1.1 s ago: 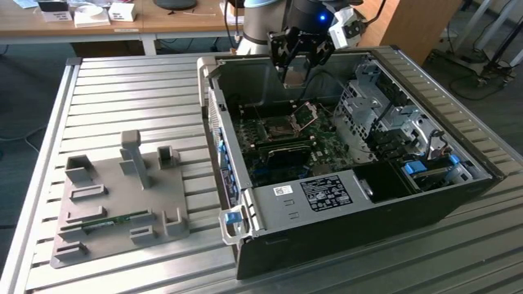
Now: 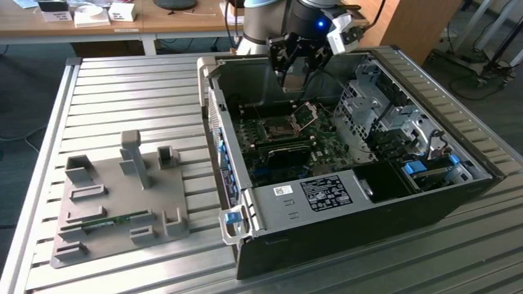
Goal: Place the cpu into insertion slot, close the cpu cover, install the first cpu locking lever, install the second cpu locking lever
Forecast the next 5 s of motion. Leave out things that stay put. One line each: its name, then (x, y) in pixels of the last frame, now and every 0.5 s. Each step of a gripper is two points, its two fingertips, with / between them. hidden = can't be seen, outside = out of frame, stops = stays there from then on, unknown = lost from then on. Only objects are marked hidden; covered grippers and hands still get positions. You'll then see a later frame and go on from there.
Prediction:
silver square cpu: (293, 83) (293, 85) (292, 87) (292, 87) (292, 89) (292, 89) (292, 90) (292, 91) stops
gripper: (301, 83)/(282, 85) (300, 86)/(282, 87) (300, 87)/(282, 88) (300, 87)/(282, 89) (300, 88)/(282, 90) (300, 89)/(282, 91) (300, 89)/(282, 91) (300, 91)/(282, 93) stops

